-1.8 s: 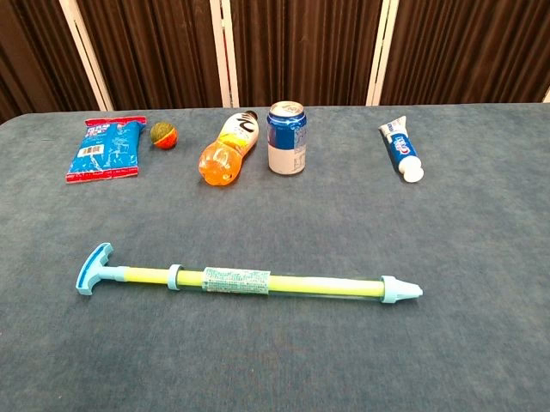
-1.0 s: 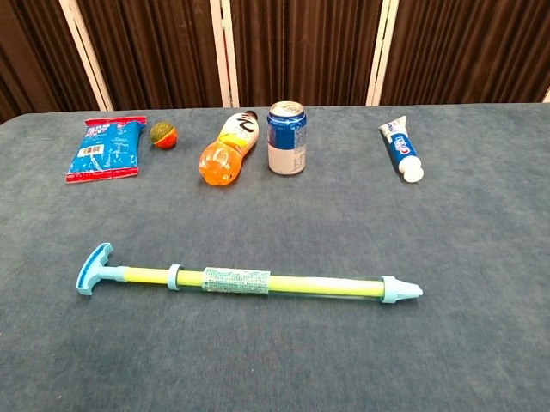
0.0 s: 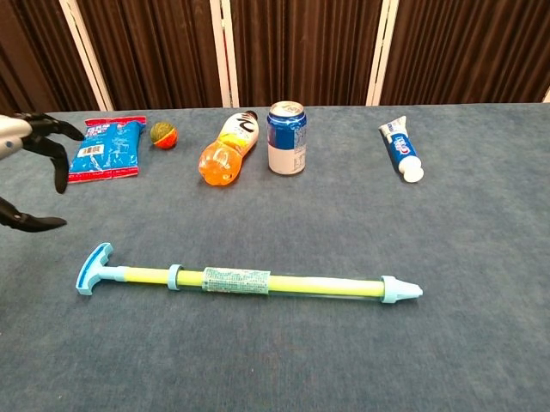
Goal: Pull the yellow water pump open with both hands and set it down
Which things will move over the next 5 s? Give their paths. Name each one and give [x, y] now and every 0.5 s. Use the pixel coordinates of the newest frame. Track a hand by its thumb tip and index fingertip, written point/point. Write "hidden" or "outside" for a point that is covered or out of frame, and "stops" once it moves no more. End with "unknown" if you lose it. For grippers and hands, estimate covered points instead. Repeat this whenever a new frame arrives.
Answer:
yellow water pump with blue handle: [247, 281] [247, 281] [247, 281] [247, 281] [228, 244] [244, 233] [272, 229] [310, 227] [333, 214] [343, 209] [350, 208]
left robot hand: [65, 222]/[61, 191] [113, 254]/[103, 229] [133, 274]/[123, 249] [138, 285]/[128, 261] [147, 285]/[131, 266] [169, 274]/[148, 257] [195, 263]/[169, 245] [215, 262]/[188, 240] [226, 252]/[198, 230] [231, 250]/[202, 227] [234, 248]/[205, 225]

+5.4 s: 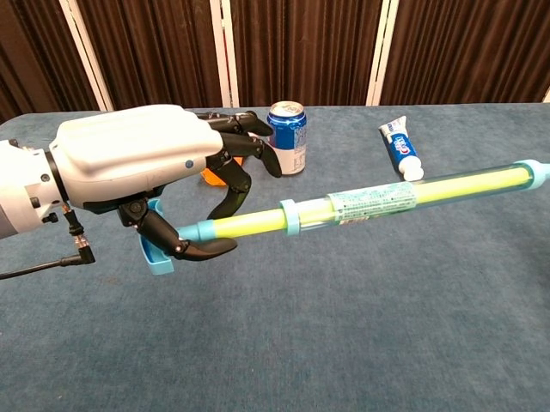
yellow water pump with blue handle: [351, 205] [363, 207] [372, 207] [382, 207] [386, 203] [384, 191] [377, 176] [370, 162] [392, 166] [394, 203] [393, 212]
left robot hand: [236, 243]/[208, 221] [249, 245]/[220, 223] [258, 244]/[229, 222] [261, 244]/[232, 222] [252, 242]/[224, 220] [216, 235]/[190, 213] [171, 225]/[148, 204] [138, 217]/[116, 195] [121, 229]/[137, 197] [94, 250]/[151, 157] outside

